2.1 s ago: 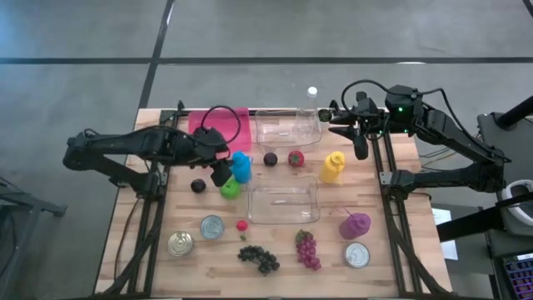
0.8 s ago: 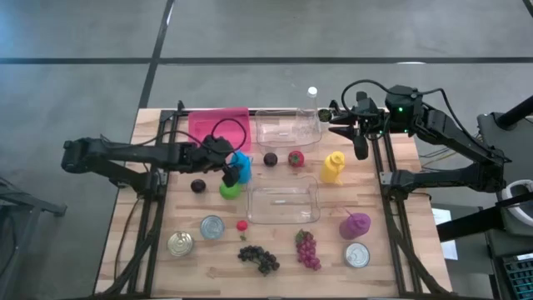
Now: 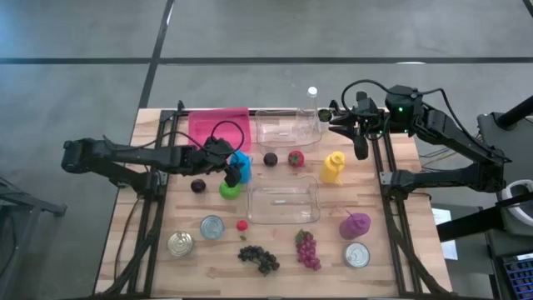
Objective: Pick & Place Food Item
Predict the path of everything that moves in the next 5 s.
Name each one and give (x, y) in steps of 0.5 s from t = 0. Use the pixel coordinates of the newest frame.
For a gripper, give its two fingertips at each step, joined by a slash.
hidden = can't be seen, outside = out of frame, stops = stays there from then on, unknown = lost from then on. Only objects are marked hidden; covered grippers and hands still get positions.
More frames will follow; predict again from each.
blue bottle: (241, 167) (241, 167) (240, 167) (240, 167) (241, 166) (242, 156) (243, 146) (250, 128) (265, 114) (275, 115) (276, 119)
robot's left gripper: (236, 153)/(245, 164) (237, 154)/(243, 164) (237, 154)/(243, 164) (237, 154)/(243, 164) (238, 153)/(244, 162) (238, 149)/(244, 158) (238, 137)/(245, 145) (238, 114)/(247, 120) (257, 96)/(266, 103) (273, 103)/(281, 110) (271, 105)/(279, 112)

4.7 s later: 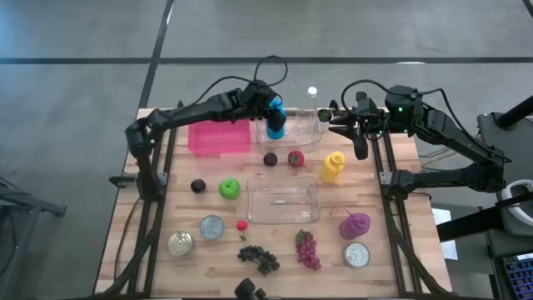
robot's left gripper: (272, 106)/(280, 112) (273, 106)/(281, 112) (271, 104)/(283, 112) (270, 100)/(285, 110) (252, 97)/(266, 110) (246, 106)/(258, 123) (252, 120)/(262, 139) (240, 130)/(250, 148) (218, 155)/(231, 169) (201, 172)/(217, 183) (187, 178)/(203, 188)
robot's right gripper: (329, 129)/(329, 124) (329, 128)/(329, 124) (329, 128)/(329, 124) (329, 129)/(329, 124) (329, 128)/(329, 125) (329, 129)/(329, 124) (328, 128)/(329, 124) (330, 134)/(331, 131) stops

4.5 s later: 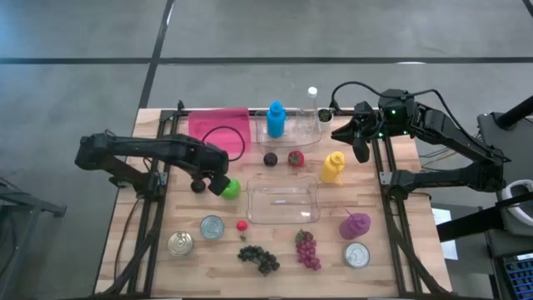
dark plum: (198, 186) (198, 186) (198, 186) (198, 186) (198, 186) (196, 186) (193, 170) (190, 142) (193, 127) (201, 124) (205, 125)
robot's left gripper: (201, 172)/(217, 183) (187, 178)/(203, 188) (190, 181)/(206, 191) (195, 184)/(210, 193) (200, 185)/(212, 192) (200, 186)/(209, 191) (198, 173)/(208, 176) (193, 135)/(205, 135) (195, 124)/(206, 123) (198, 125)/(210, 124) (197, 123)/(212, 123)

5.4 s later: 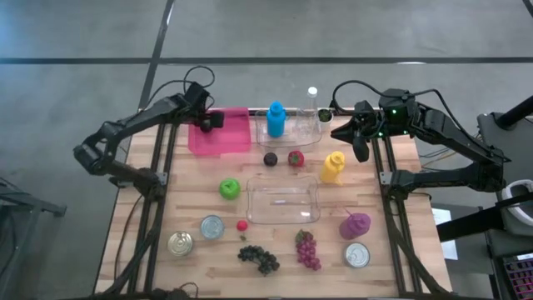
robot's left gripper: (203, 120)/(219, 122) (214, 141)/(225, 154) (223, 172)/(228, 190) (223, 178)/(228, 194) (227, 179)/(232, 193) (225, 183)/(227, 190) (226, 182)/(228, 188) (224, 185)/(226, 191) (226, 184)/(227, 190) (227, 187)/(228, 194) (227, 188)/(228, 192)

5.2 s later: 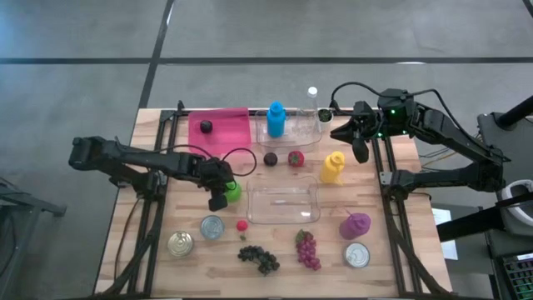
green apple: (232, 192) (233, 191) (233, 186) (229, 164) (216, 138) (205, 134) (204, 137) (205, 138) (205, 139) hidden hidden
robot's left gripper: (227, 189)/(228, 191) (228, 190)/(228, 191) (230, 188)/(230, 188) (226, 166)/(226, 166) (213, 136)/(213, 136) (202, 135)/(202, 135) (202, 136)/(203, 137) (200, 135)/(206, 136) (211, 119)/(216, 120) (228, 141)/(229, 142) (235, 149)/(235, 150)

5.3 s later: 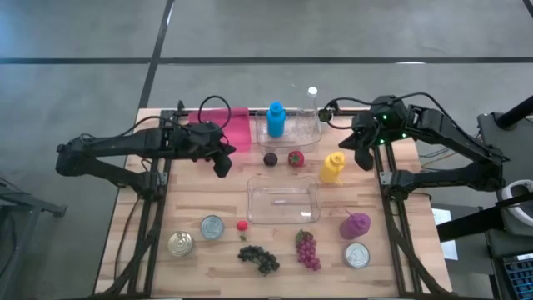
robot's right gripper: (339, 146)/(339, 146) (339, 147)/(339, 143) (340, 154)/(342, 145) (340, 162)/(341, 154) (340, 162)/(341, 154) (339, 158)/(340, 150) (337, 161)/(339, 151) (336, 162)/(338, 152) (336, 165)/(337, 155) (337, 164)/(338, 157) (337, 160)/(337, 157)

